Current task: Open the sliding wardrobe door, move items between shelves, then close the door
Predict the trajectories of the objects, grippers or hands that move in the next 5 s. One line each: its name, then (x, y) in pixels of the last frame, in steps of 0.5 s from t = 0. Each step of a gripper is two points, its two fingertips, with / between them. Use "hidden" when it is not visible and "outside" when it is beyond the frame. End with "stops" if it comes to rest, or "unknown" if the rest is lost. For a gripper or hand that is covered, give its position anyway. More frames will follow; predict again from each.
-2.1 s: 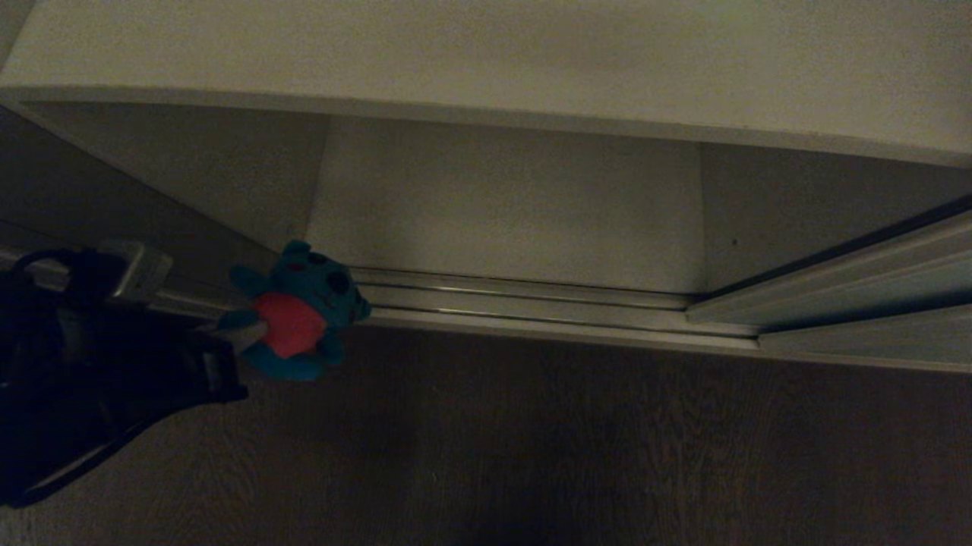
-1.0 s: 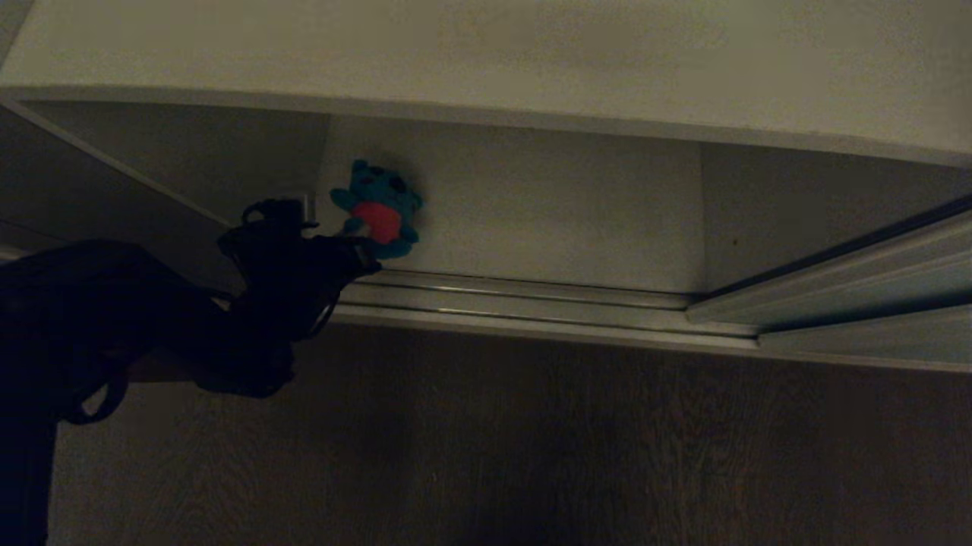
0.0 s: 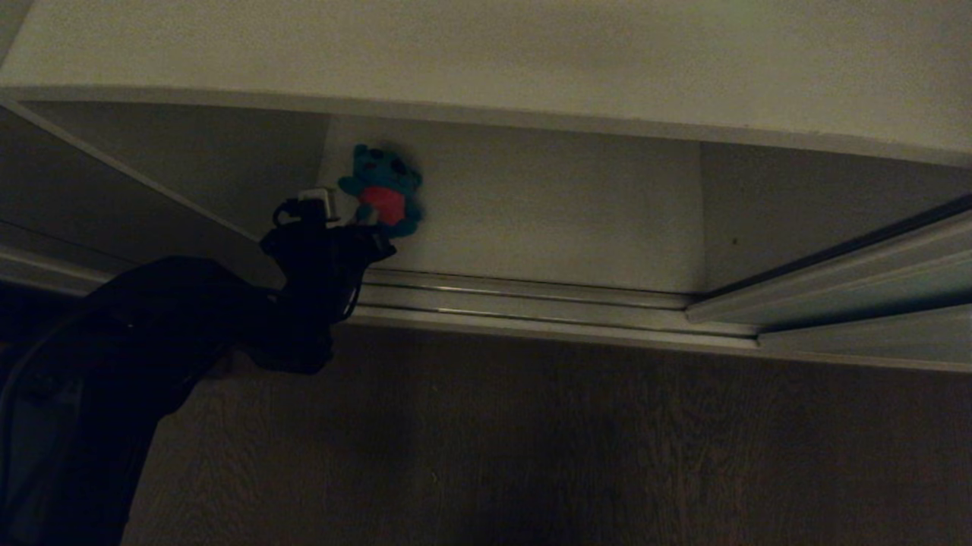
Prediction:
blue koala plush toy: (383, 191) (378, 199) (361, 205) (361, 205) (361, 205) (361, 205) (361, 205) (361, 205) (361, 205) (373, 230) (384, 256)
green and red plush toy: hidden hidden hidden hidden hidden hidden hidden hidden hidden (696, 5) (650, 36)
robot's left gripper: (368, 212)/(370, 212) (354, 214)/(384, 210) (336, 206)/(378, 201) (325, 230)/(326, 230) (237, 389)/(239, 389) (52, 515)/(54, 516) outside stops

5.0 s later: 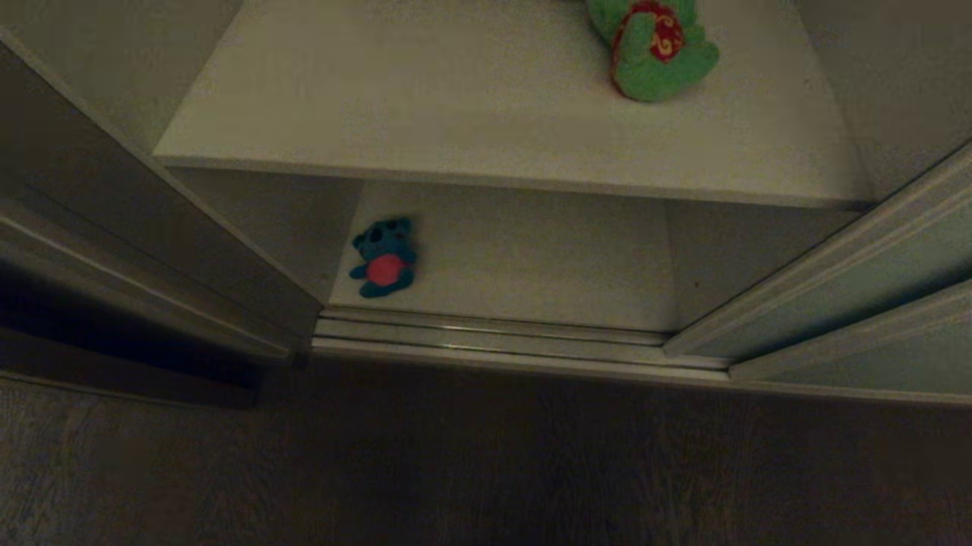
blue koala plush toy: (384, 256) (392, 282) (397, 300) (401, 315) (402, 316) (411, 318) (450, 317) (488, 317) (518, 317) stops
green and red plush toy: (650, 36) (622, 84) (608, 117) (598, 144) (600, 144) (613, 146) (671, 144) (727, 144) (772, 144) stops

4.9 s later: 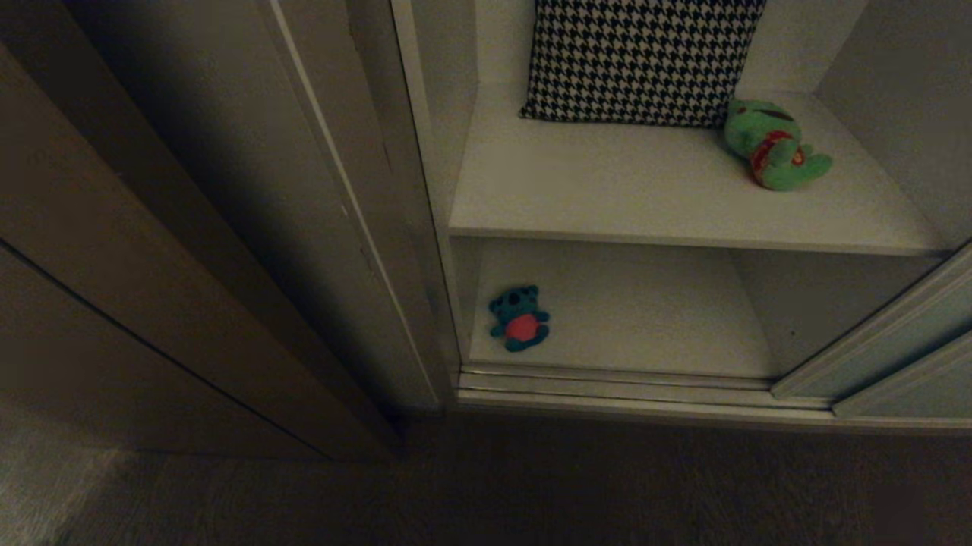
robot's right gripper: outside outside outside outside (930, 198)/(932, 198) (831, 183)/(850, 184) (780, 184)/(827, 183) (770, 160)/(827, 158) (761, 154)/(822, 153) (757, 151)/(821, 146) (752, 157)/(815, 151)

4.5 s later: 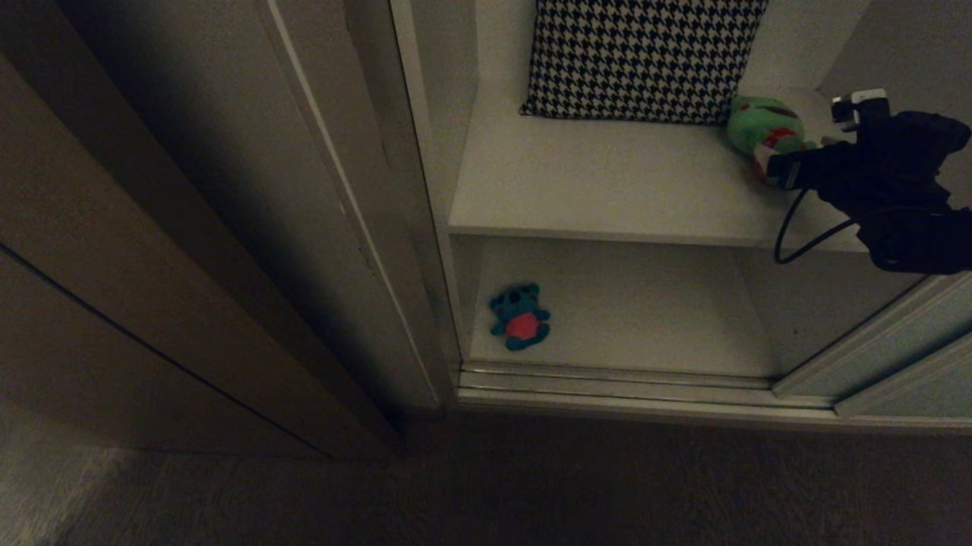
green and red plush toy: (775, 144) (776, 142) (778, 139) (780, 136) (785, 136) (806, 143) (867, 166) (926, 200) (962, 368) (954, 462) (954, 503)
robot's right gripper: (758, 150)/(821, 146) (753, 157)/(816, 151) (752, 159)/(815, 153) (760, 161)/(810, 156) (785, 158)/(793, 157) (798, 159)/(806, 158) (859, 149)/(870, 149) (960, 226)/outside outside outside outside

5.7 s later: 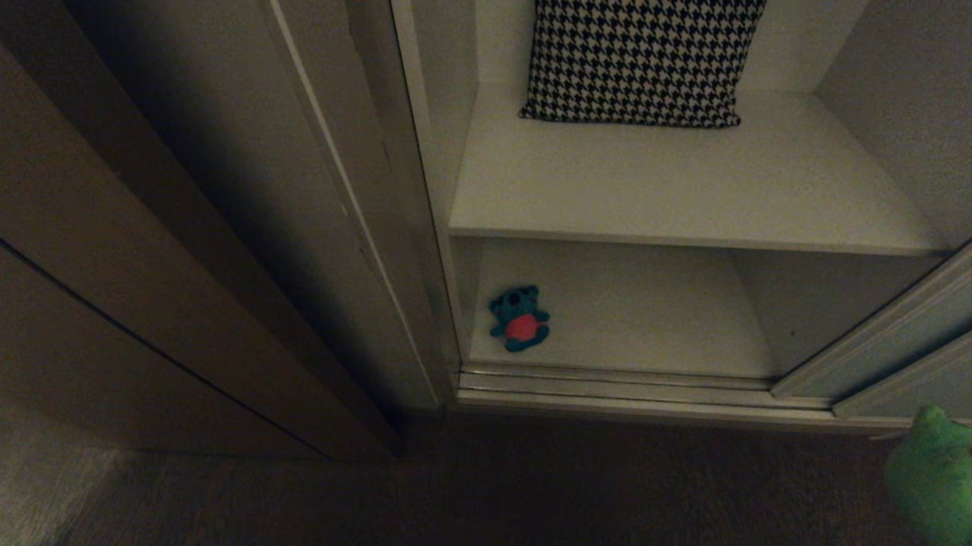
blue koala plush toy: (519, 317) (519, 317) (519, 310) (519, 303) (520, 291) (522, 265) (523, 238) (526, 209) (530, 177) (532, 157) (533, 153)

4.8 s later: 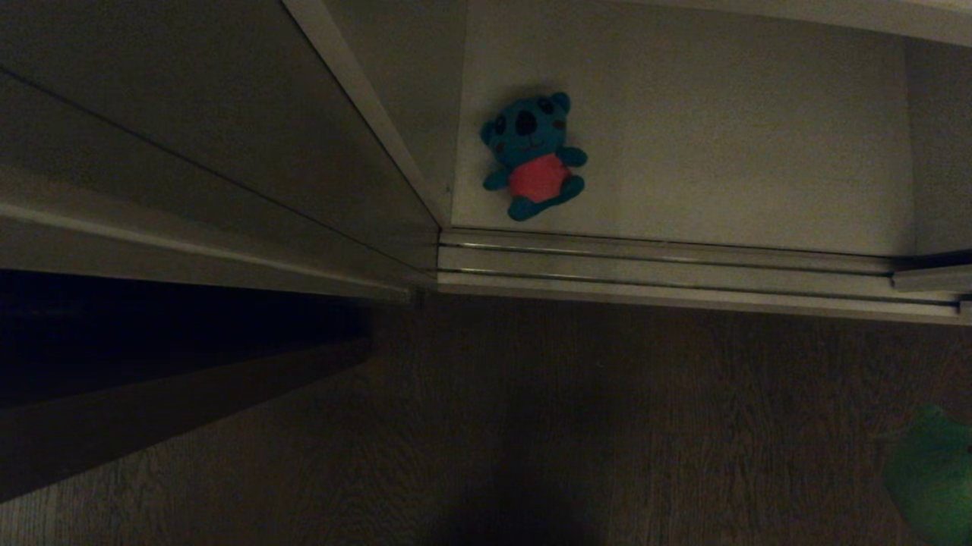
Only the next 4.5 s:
green and red plush toy: (958, 497) (955, 500) (936, 481) (896, 427) (851, 348) (851, 241) (833, 193) (836, 158) (829, 151) (829, 141)
robot's right gripper: outside outside outside (931, 466)/(944, 466) (868, 369)/(880, 370) (860, 270)/(871, 272) (835, 226)/(845, 227) (840, 189)/(850, 190) (820, 190)/(829, 191) (818, 182)/(827, 183)

